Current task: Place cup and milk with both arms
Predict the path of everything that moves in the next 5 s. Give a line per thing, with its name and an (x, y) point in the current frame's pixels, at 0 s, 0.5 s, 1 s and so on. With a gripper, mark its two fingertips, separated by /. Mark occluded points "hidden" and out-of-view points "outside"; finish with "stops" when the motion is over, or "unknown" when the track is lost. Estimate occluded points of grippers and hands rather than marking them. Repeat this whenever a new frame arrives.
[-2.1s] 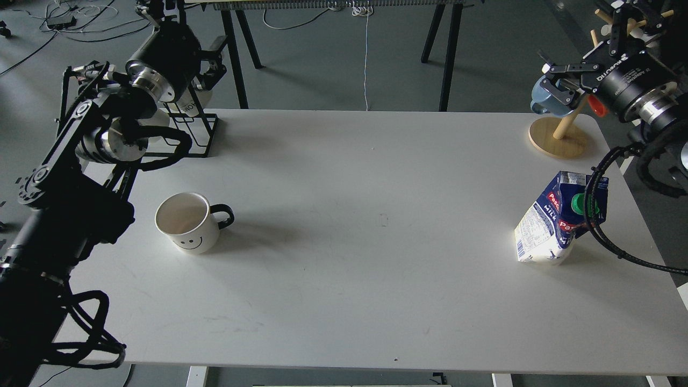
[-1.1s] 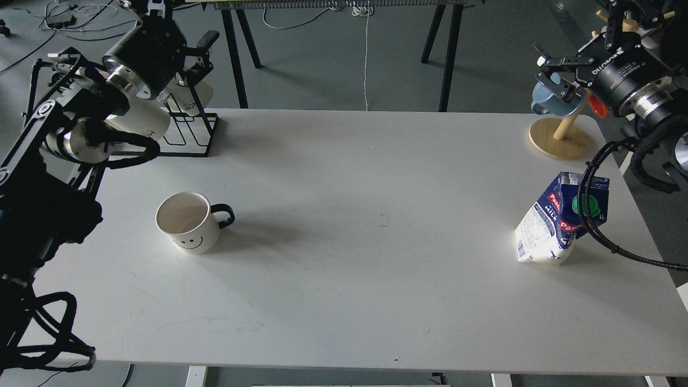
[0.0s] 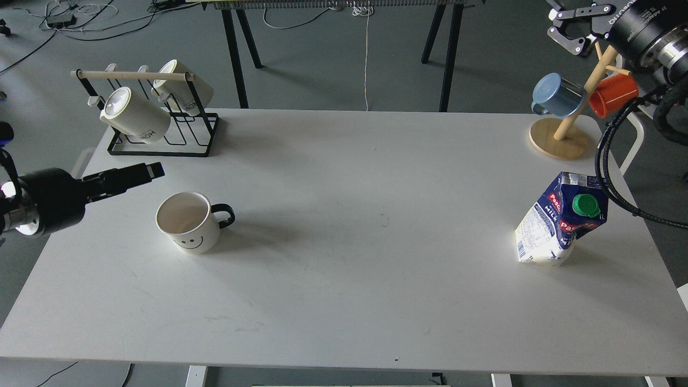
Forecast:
white smiley mug: (191, 223) (191, 223) (190, 223) (185, 223) (178, 226) (178, 222) (194, 193) (286, 181) (332, 192) (335, 213) (340, 222)
robot's left gripper: (156, 165)/(122, 183) (136, 205)/(93, 217) (156, 217)/(113, 225) (152, 222)/(108, 230) (148, 228)/(130, 231) (151, 225)/(151, 225) (159, 191)/(159, 191) (266, 179)/(266, 179) (303, 186)/(303, 186) (308, 210)/(308, 210) (324, 217)/(306, 212)
robot's right gripper: outside/(543, 1) outside outside/(525, 3) outside/(519, 6) outside/(512, 9) outside/(512, 8) outside/(514, 5) outside outside stops

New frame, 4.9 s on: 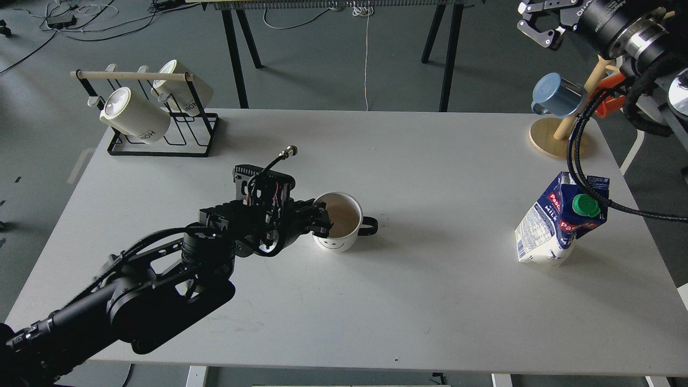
robot's left gripper: (323, 217)/(307, 212) (332, 193)/(289, 184) (268, 67)/(245, 100) (158, 27)/(193, 74) (133, 26)/(181, 67) (136, 25)/(184, 66) (127, 21)/(176, 63) (113, 11)/(164, 54) (109, 7)/(160, 51) outside/(159, 45) outside/(159, 45)
robot's right gripper: outside outside outside outside outside outside/(656, 216) (649, 275)/(592, 290) (619, 269)/(565, 280) (594, 261)/(543, 271) (585, 234)/(534, 243) (582, 229)/(532, 238)

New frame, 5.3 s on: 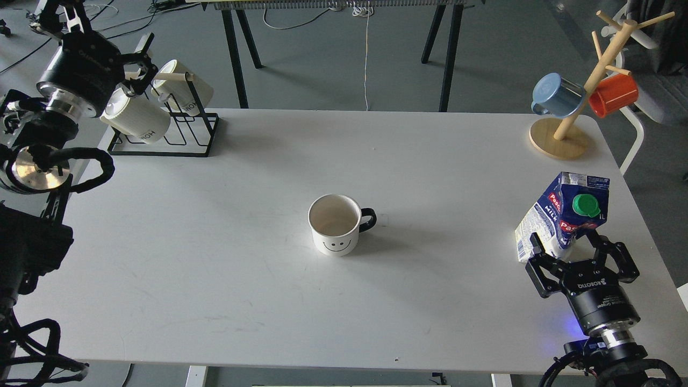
blue and white milk carton: (562, 218) (557, 217) (545, 212) (534, 206) (488, 205) (432, 211) (400, 217) (378, 215) (373, 220) (370, 228) (379, 225)
robot's right gripper: (581, 228)/(534, 236) (566, 227)/(537, 232) (558, 224)/(537, 228) (544, 214)/(530, 217) (492, 207)/(478, 212) (440, 217)/(427, 224) (411, 227)/(399, 235) (394, 224)/(382, 233) (384, 223)/(369, 236) (397, 223)/(359, 256) (414, 212)/(373, 243)

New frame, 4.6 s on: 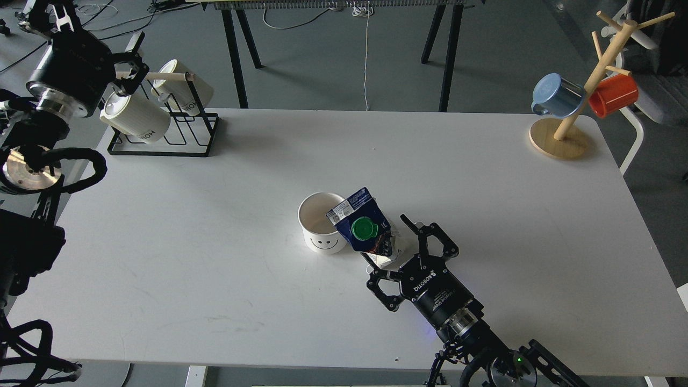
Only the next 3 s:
blue and white milk carton: (370, 228) (382, 223) (393, 219) stops
robot's left gripper: outside/(149, 44) outside/(149, 44) outside/(149, 44) outside/(150, 44) outside/(150, 44) (99, 1)/(151, 47) (112, 41)/(161, 80)
robot's right gripper: (399, 220)/(361, 254) (420, 207)/(378, 238) (428, 203)/(385, 232) (426, 211)/(381, 241) (536, 216)/(485, 239) (650, 71)/(578, 101) (637, 58)/(576, 90)

